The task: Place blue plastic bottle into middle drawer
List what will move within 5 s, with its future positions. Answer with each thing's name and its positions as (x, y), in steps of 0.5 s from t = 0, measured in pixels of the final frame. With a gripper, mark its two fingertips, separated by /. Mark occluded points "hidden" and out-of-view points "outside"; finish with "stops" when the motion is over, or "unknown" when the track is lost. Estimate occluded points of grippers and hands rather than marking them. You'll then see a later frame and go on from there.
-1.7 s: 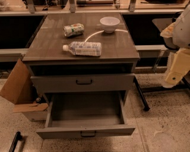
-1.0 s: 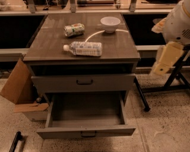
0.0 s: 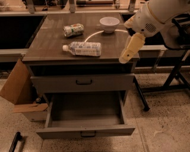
clear plastic bottle with blue label: (83, 49) (83, 49) (83, 49) (83, 49) (83, 49) (83, 49) (81, 49) (83, 48) (83, 51) (83, 57) (81, 71)
robot gripper with yellow fingers: (122, 61)/(123, 56) (114, 60)/(114, 54) (105, 58)/(105, 52) (96, 58)/(96, 50) (89, 59)/(90, 50) (85, 58)/(86, 49) (83, 55)/(83, 47) (85, 55)/(85, 47) (85, 59)/(86, 50) (85, 65)/(86, 56) (84, 79)/(84, 70)

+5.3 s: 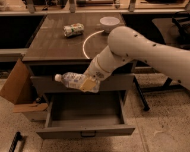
clear plastic bottle with blue label: (79, 82) (77, 93) (77, 96) (81, 105) (85, 114) (87, 117) (88, 118) (90, 114) (91, 110) stops
robot gripper with yellow fingers: (82, 90)/(82, 81) (80, 101)/(80, 92) (80, 104)/(80, 95) (83, 112)/(83, 104) (86, 121)/(86, 113) (88, 124)/(89, 116) (89, 124)/(90, 117) (90, 120)/(92, 113) (91, 116)/(92, 109) stops

